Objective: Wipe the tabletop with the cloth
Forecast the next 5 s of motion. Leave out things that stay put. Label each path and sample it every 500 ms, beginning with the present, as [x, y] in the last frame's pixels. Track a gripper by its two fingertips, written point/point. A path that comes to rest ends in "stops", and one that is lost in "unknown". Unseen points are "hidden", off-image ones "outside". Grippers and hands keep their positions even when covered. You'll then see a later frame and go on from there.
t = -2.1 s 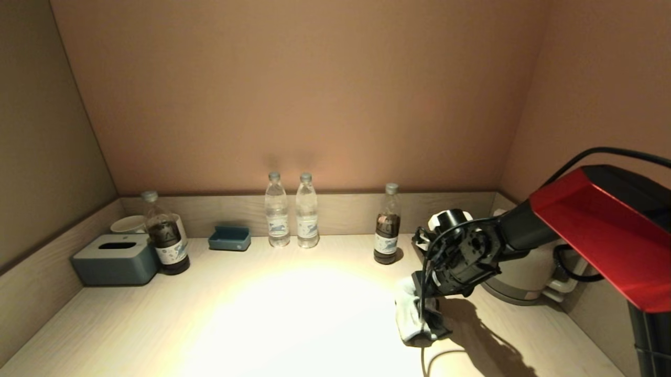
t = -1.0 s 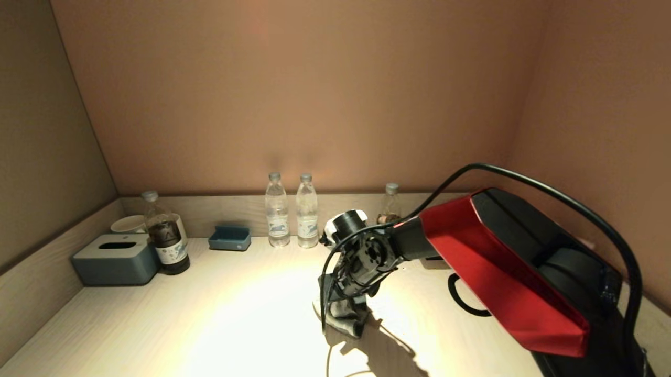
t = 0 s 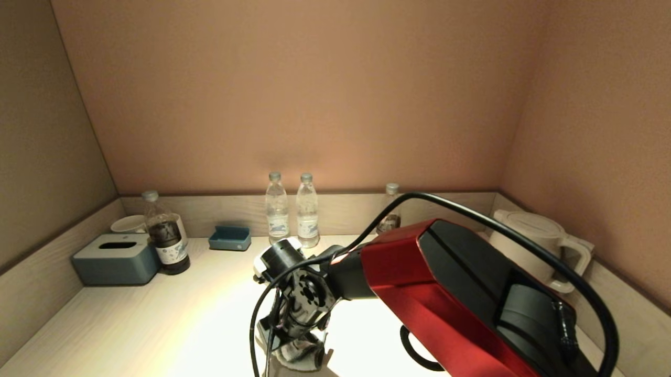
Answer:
light grey cloth: [292, 341] [312, 356] [351, 351] [401, 341] [450, 338] [491, 330] [533, 323] [558, 327] [559, 334] stops
robot's right gripper: [269, 334]/[270, 334] [278, 363]/[279, 363] [348, 345]/[349, 345] [402, 327]/[402, 327] [461, 336]/[462, 336] [507, 307]/[508, 307] [541, 288]/[542, 288] [565, 306]/[565, 306] [556, 313]/[581, 320] [565, 280]/[614, 292] [586, 274]/[624, 276]

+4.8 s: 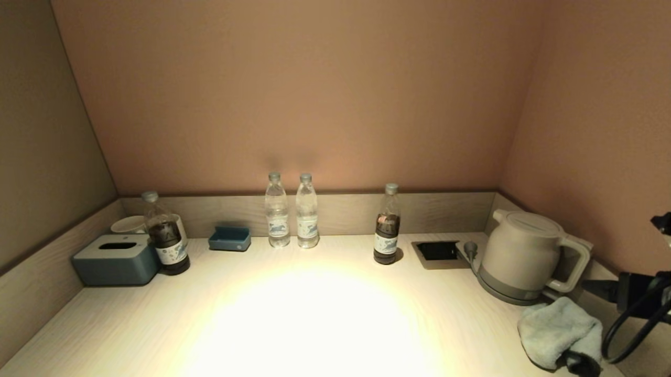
robot's right gripper: [574, 275]/[628, 283] [609, 265]/[610, 265] [663, 218]/[663, 218] outside outside outside outside outside outside stops

